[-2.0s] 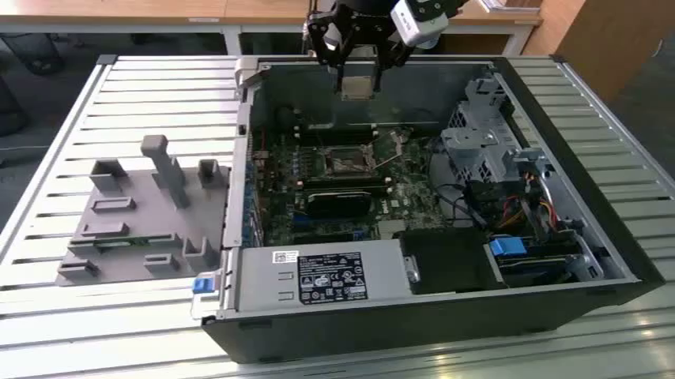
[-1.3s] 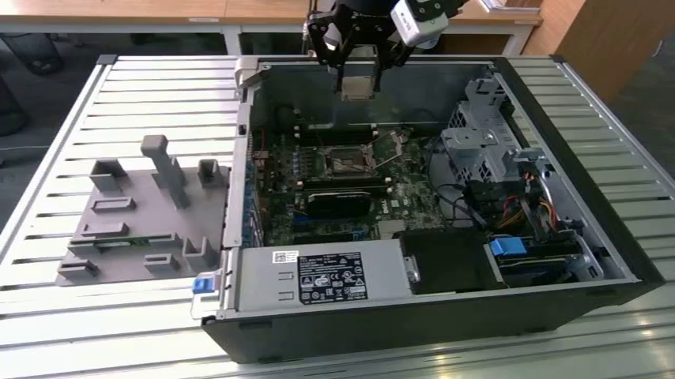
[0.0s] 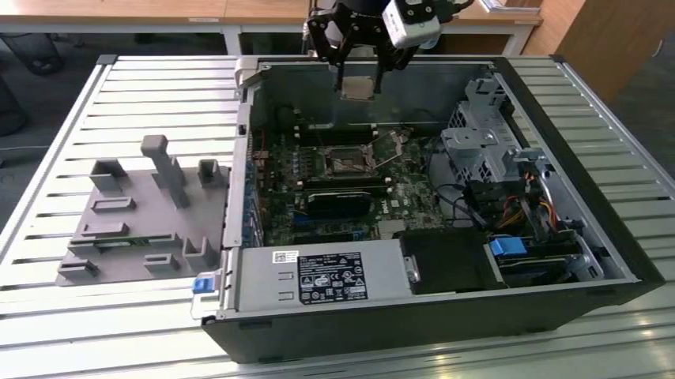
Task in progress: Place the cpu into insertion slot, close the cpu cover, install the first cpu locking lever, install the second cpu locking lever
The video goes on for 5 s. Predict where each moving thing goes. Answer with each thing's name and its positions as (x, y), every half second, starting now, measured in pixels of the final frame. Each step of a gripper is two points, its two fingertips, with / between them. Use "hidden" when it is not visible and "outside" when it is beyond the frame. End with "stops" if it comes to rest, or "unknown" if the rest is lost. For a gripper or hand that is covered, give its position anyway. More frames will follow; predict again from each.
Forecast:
gripper: (375, 109)/(343, 108) (376, 110)/(344, 107) (377, 112)/(346, 106) (378, 113)/(347, 106) (378, 114)/(348, 105) (379, 116)/(350, 105) (379, 117)/(351, 105) (379, 118)/(353, 105) stops

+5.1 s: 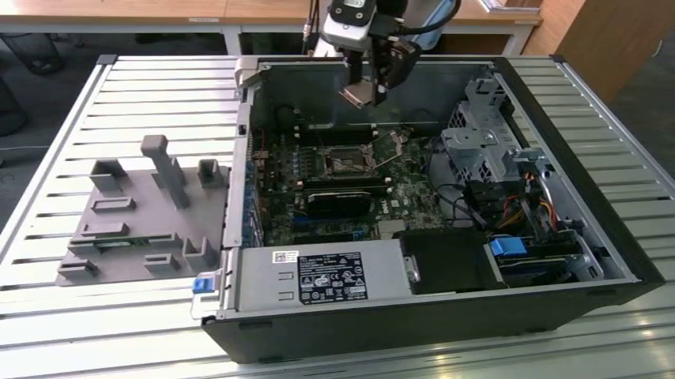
gripper: (379, 123)/(357, 105) (379, 124)/(358, 106) (379, 125)/(360, 106) (378, 126)/(361, 106) (378, 127)/(362, 107) (377, 128)/(363, 107) (376, 129)/(365, 108) (376, 130)/(366, 109) (375, 131)/(367, 109) stops

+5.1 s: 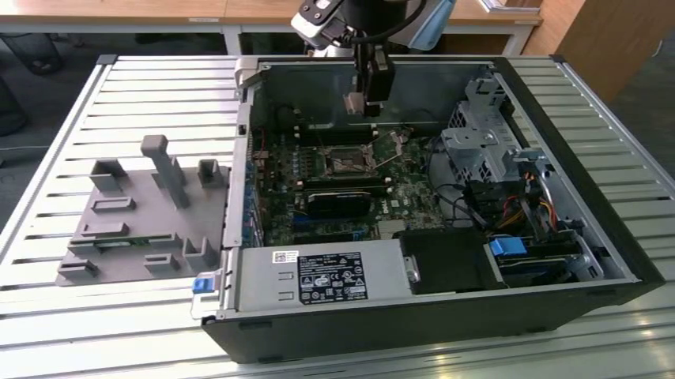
square silver CPU: (360, 103) (360, 104) (360, 107) (360, 109) (359, 112) (359, 115) (358, 117) (358, 120) (357, 122) stops
gripper: (373, 136)/(366, 114) (373, 137)/(366, 116) (372, 139)/(366, 118) (372, 141)/(365, 120) (372, 143)/(365, 122) (372, 146)/(365, 125) (371, 149)/(365, 127) (370, 151)/(364, 130) (370, 153)/(364, 132) stops

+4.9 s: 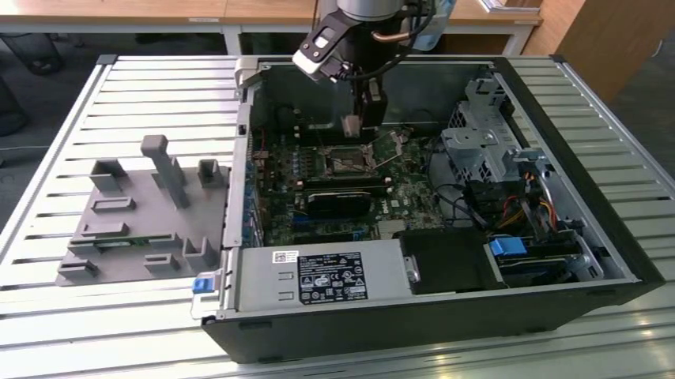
square silver CPU: (356, 125) (356, 129) (356, 131) (355, 133) (355, 134) (355, 135) (355, 136) (354, 138) (354, 140) stops
gripper: (369, 156)/(363, 135) (369, 159)/(362, 138) (368, 162)/(362, 141) (367, 162)/(361, 142) (366, 165)/(360, 145) (366, 166)/(360, 146) (366, 167)/(360, 146) (366, 168)/(360, 148) (365, 170)/(360, 150) stops

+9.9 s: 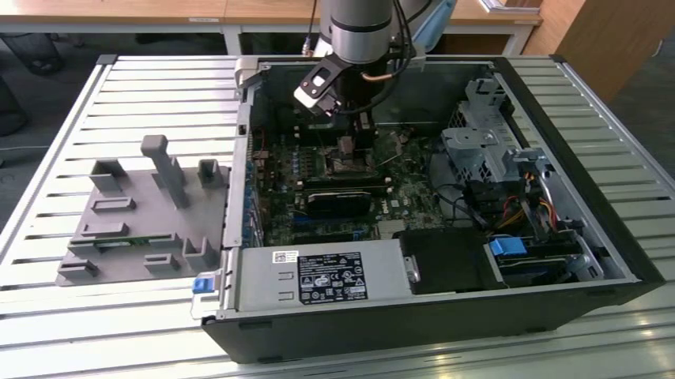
square silver CPU: (352, 145) (352, 147) (351, 149) (351, 151) (350, 152) (349, 153) (348, 154) stops

